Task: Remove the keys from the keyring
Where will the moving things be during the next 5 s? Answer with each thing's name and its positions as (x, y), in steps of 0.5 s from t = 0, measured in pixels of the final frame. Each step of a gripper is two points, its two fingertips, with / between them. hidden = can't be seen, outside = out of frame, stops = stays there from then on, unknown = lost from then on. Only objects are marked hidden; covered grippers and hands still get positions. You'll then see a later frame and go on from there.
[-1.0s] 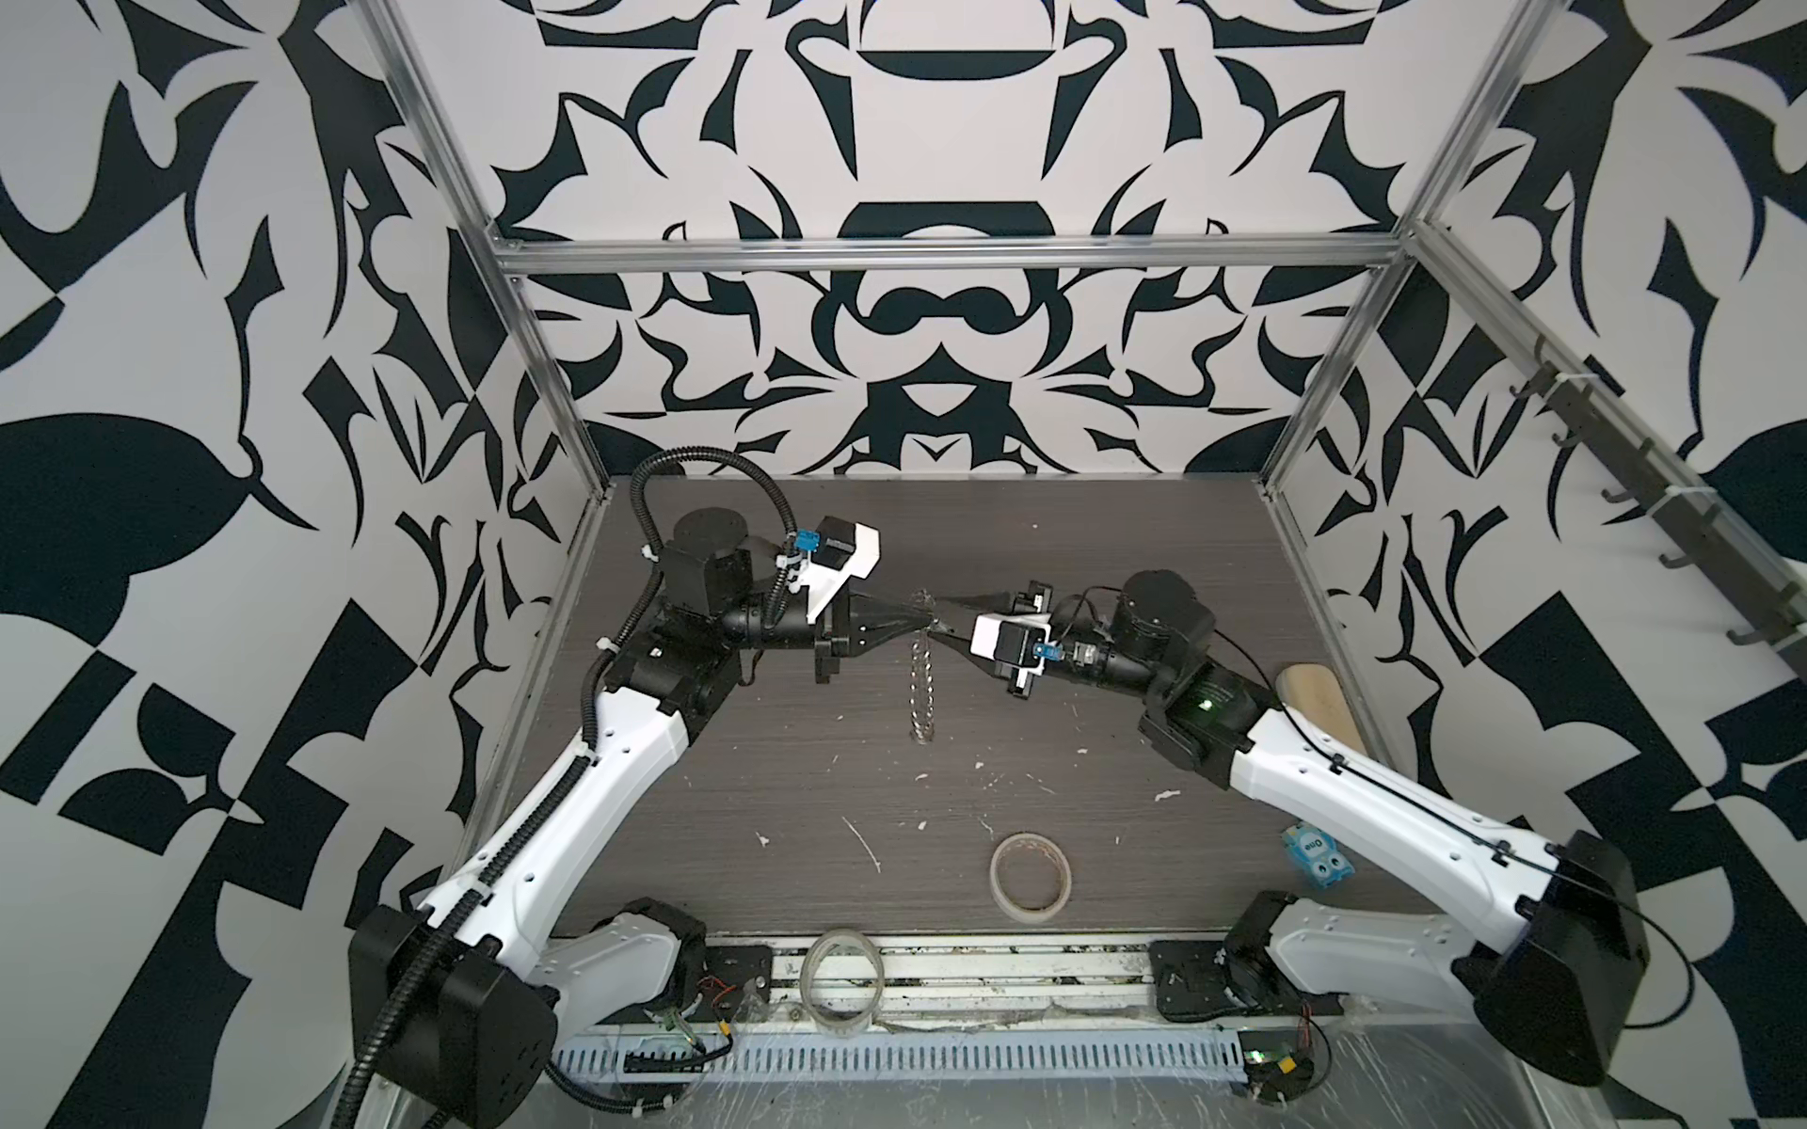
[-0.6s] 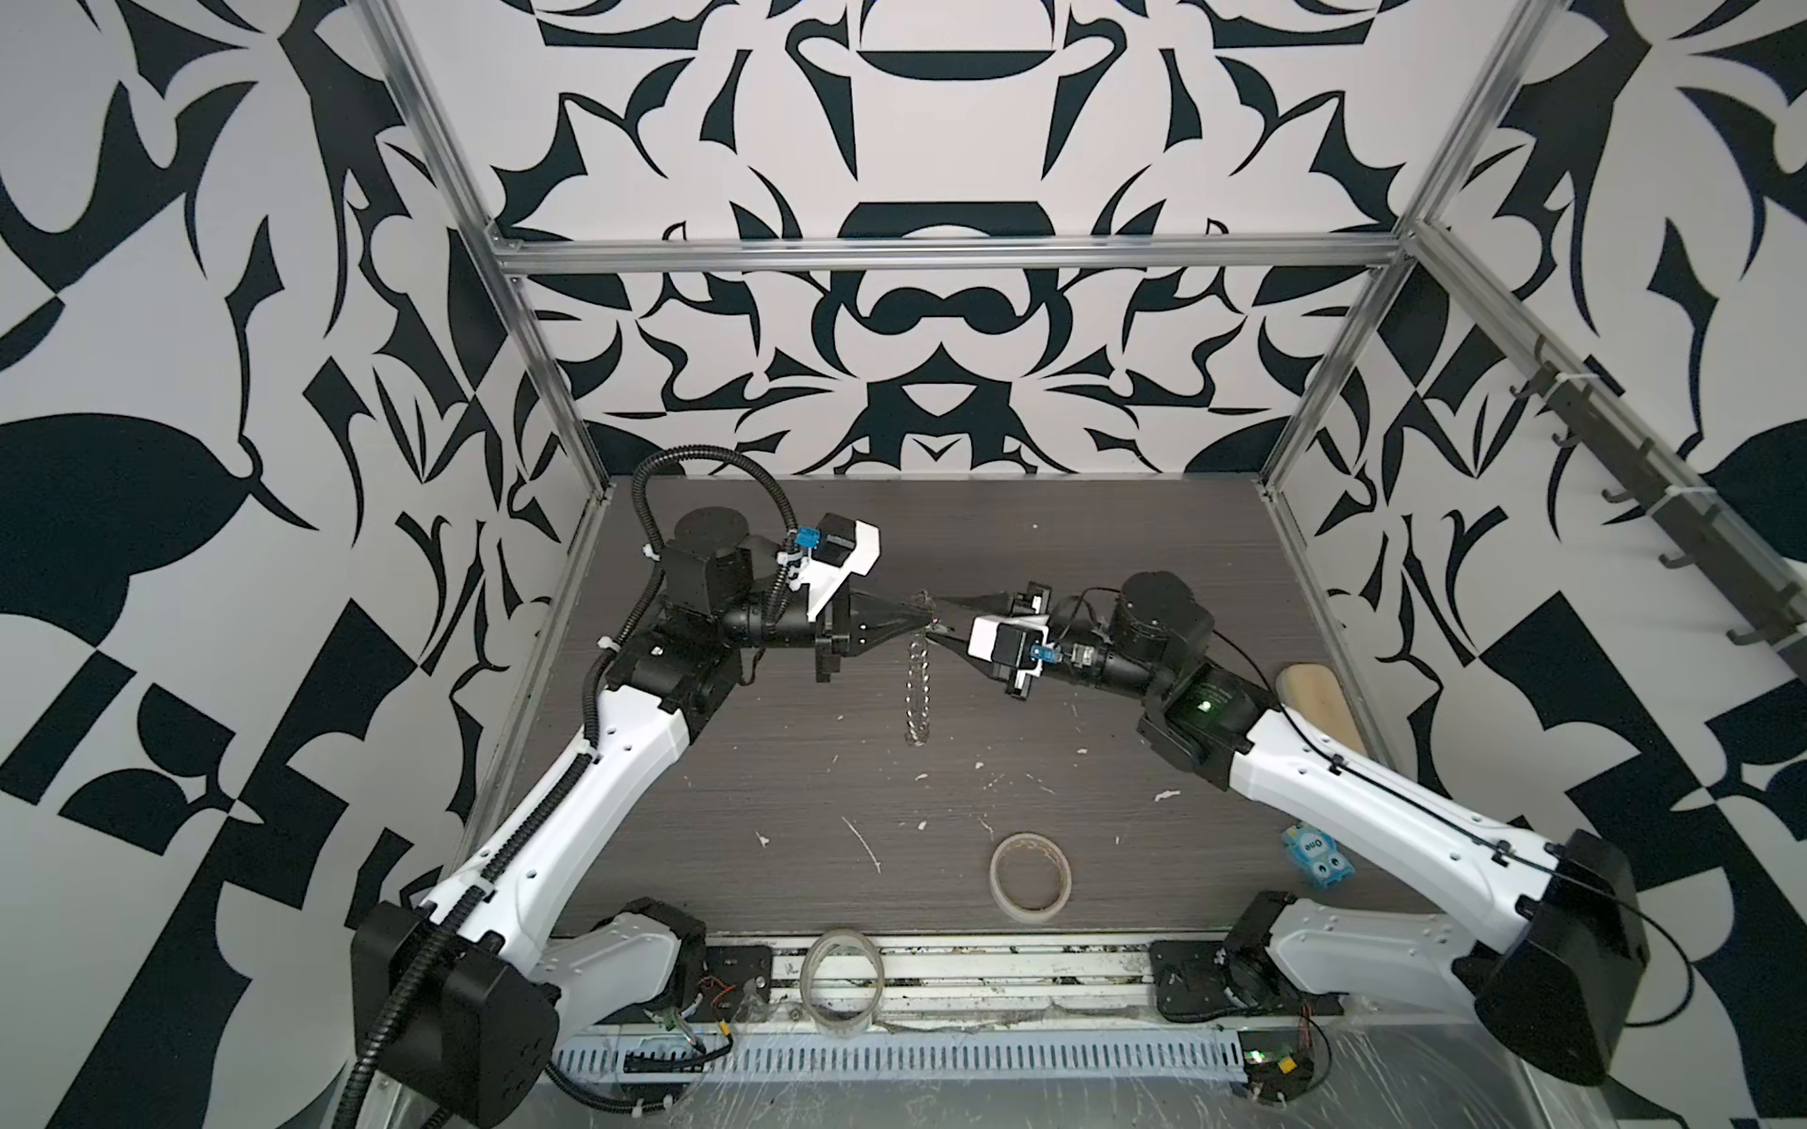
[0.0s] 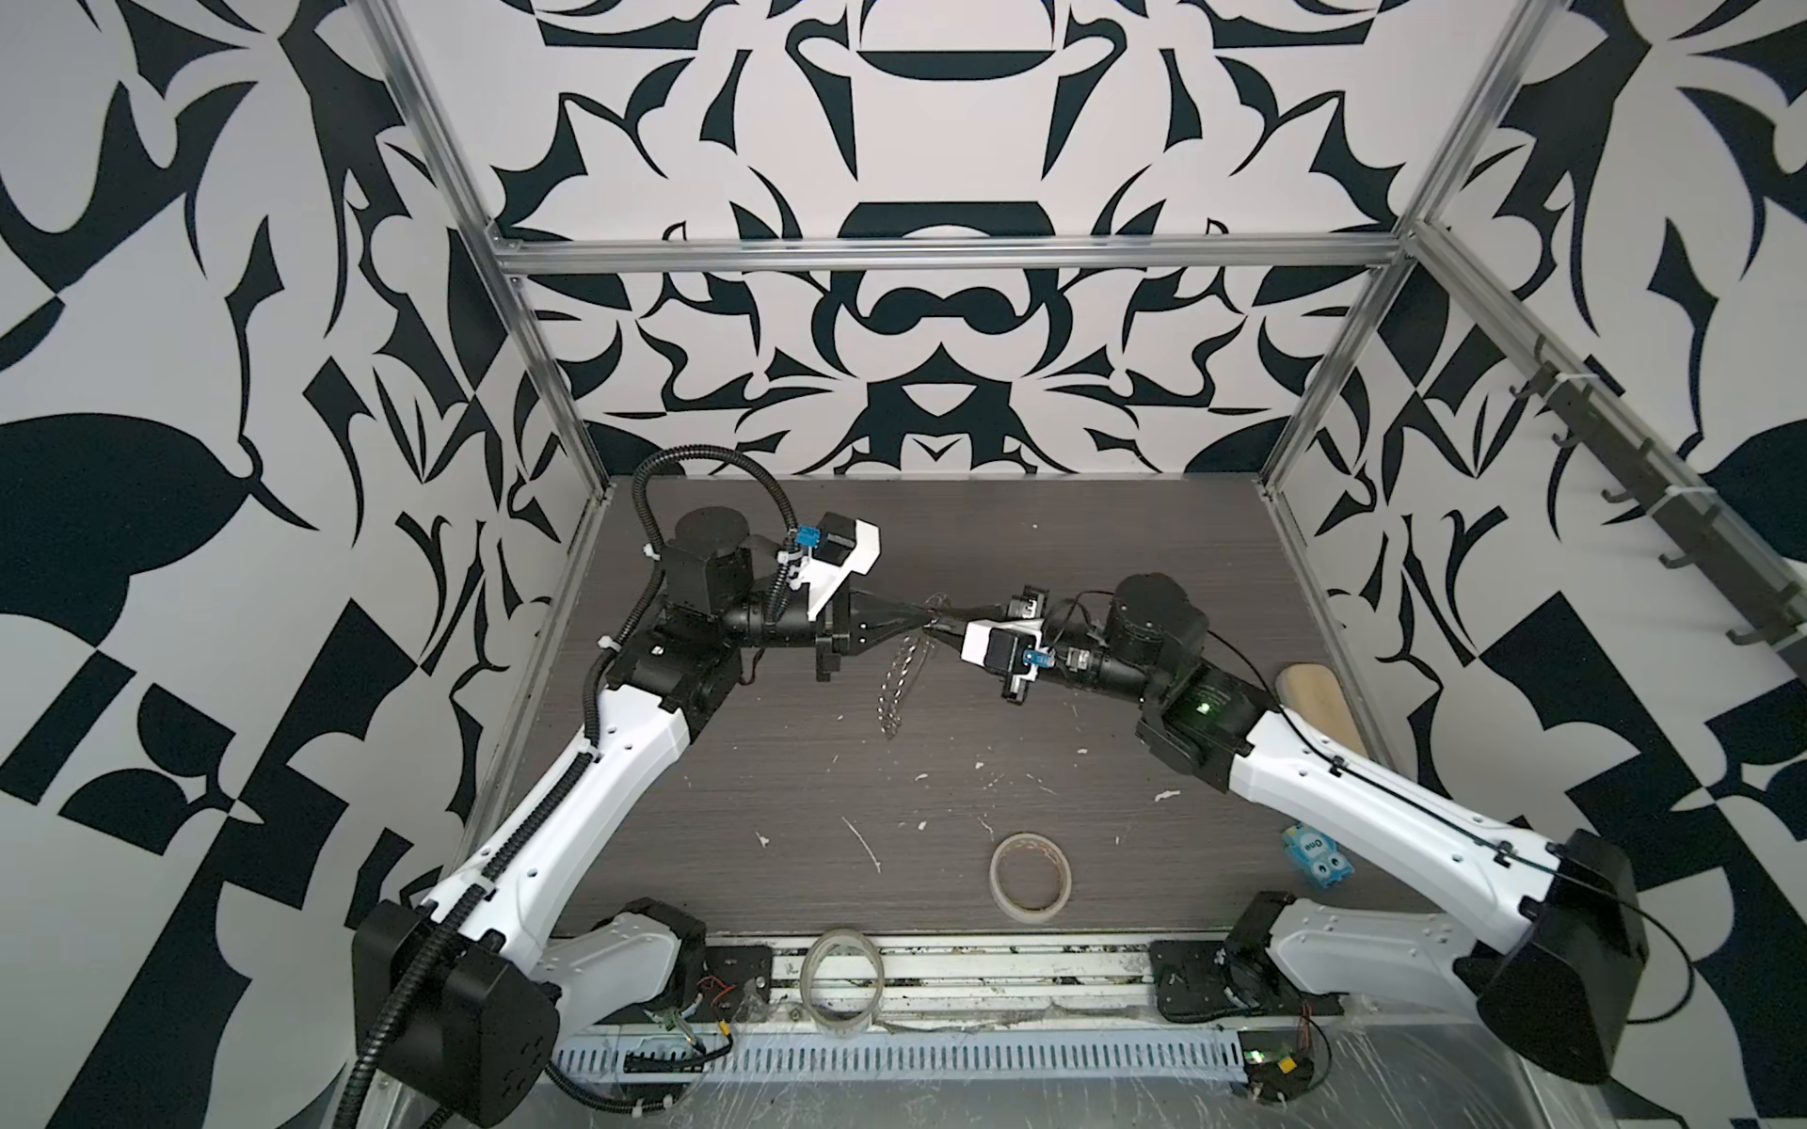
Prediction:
large flat metal keyring with small rings: (903, 677) (914, 675) (916, 677) (914, 682) (912, 686) (887, 731) (875, 759) (884, 752) stops
small key with pale tag: (935, 624) (933, 632) (971, 685) (1038, 769) (1104, 852) stops
left gripper: (932, 612)/(932, 618) (924, 612)/(924, 618) (919, 617)/(919, 623) (915, 625)/(915, 632) (912, 632)/(912, 641) (892, 677)/(892, 686) (909, 703)/(906, 711) (924, 689)/(916, 695) (874, 644)/(851, 646) (750, 610)/(739, 632) (731, 655)/(723, 675)
right gripper: (929, 610)/(923, 624) (927, 606)/(925, 622) (945, 592)/(940, 612) (976, 573)/(964, 597) (1008, 553)/(988, 581) (1070, 646)/(1065, 660) (1076, 652)/(1070, 669) (1091, 659)/(1085, 681) (1110, 650)/(1106, 677) (1123, 635)/(1129, 653) (1135, 646)/(1143, 660)

